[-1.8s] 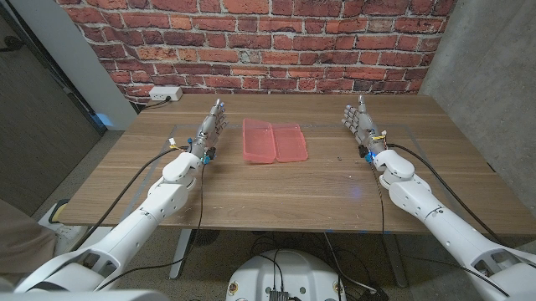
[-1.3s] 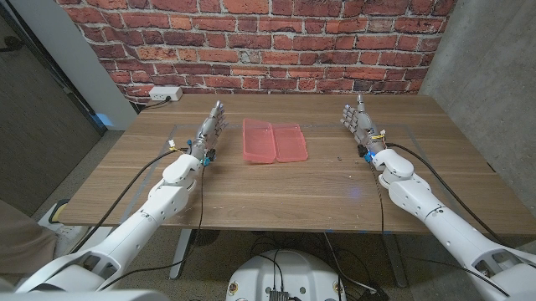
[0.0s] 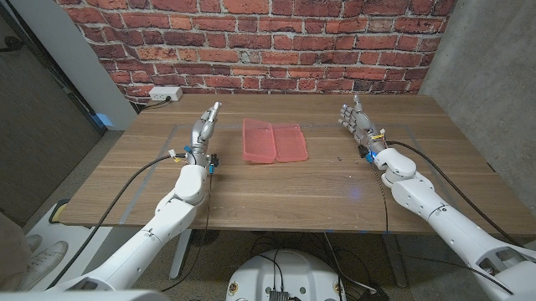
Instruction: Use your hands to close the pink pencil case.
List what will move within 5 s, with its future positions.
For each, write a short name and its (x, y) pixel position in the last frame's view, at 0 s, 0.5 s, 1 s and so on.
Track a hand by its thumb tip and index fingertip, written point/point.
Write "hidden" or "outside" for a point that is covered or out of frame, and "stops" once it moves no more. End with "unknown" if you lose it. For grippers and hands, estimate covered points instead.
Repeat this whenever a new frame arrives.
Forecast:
left hand: (218, 102)/(220, 105) (222, 99)/(224, 101) (229, 96)/(232, 101) (233, 103)/(227, 97) (237, 111)/(225, 95) (242, 120)/(234, 104) (247, 129)/(239, 111) (253, 139)/(247, 121) (256, 146)/(252, 131) (255, 148)/(251, 138) (255, 151)/(250, 145)
right hand: (356, 94)/(344, 106) (354, 92)/(343, 103) (350, 89)/(338, 100) (345, 91)/(335, 101) (341, 93)/(332, 102) (340, 92)/(331, 102) (341, 92)/(332, 102) (344, 91)/(334, 101) stops

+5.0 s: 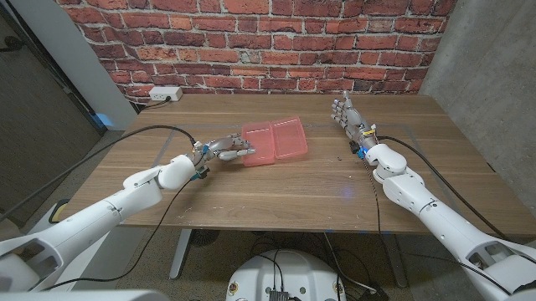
right hand: (346, 92)/(335, 101) (344, 91)/(335, 100) (343, 93)/(334, 102) (340, 96)/(333, 106) (337, 102)/(332, 113) (334, 107)/(330, 119) (331, 110)/(327, 122) (322, 116)/(318, 129) (318, 116)/(313, 130) (316, 113)/(309, 129) (317, 107)/(307, 124)

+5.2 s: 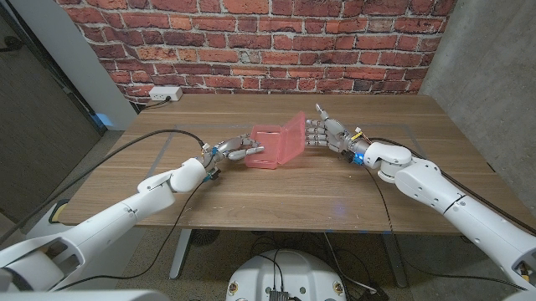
pink pencil case: (276, 144) (273, 143) (270, 143) (268, 142) (266, 142) (265, 142) stops
left hand: (264, 149)/(257, 145) (265, 148)/(259, 144) (265, 148)/(260, 144) (265, 147)/(260, 143) (262, 142)/(259, 142) (258, 135)/(259, 141) (254, 128)/(259, 141) (255, 126)/(261, 137) (257, 123)/(264, 131) stops
right hand: (317, 105)/(306, 121) (314, 100)/(298, 119) (307, 99)/(291, 118) (298, 100)/(282, 119) (294, 101)/(278, 121) (290, 102)/(276, 123) (287, 103)/(273, 124) (284, 105)/(270, 126) (282, 107)/(267, 129) (279, 111)/(265, 131) (276, 114)/(263, 133)

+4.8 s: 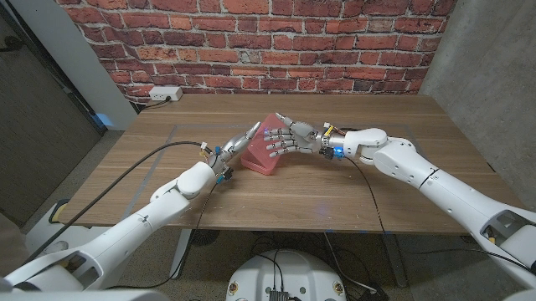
left hand: (260, 122)/(266, 129) (253, 121)/(260, 128) (247, 120)/(254, 128) (233, 113)/(240, 121) (226, 109)/(233, 116) stops
right hand: (276, 114)/(264, 133) (275, 115)/(263, 133) (273, 115)/(262, 134) (271, 115)/(260, 134) (264, 115)/(257, 130) (261, 119)/(256, 133) (260, 122)/(255, 136) (259, 124)/(255, 138) stops

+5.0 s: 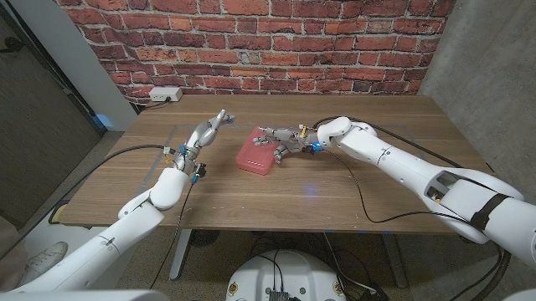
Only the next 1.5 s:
right hand: (259, 128)/(254, 140) (262, 128)/(255, 140) (265, 119)/(260, 135) (268, 110)/(264, 130)

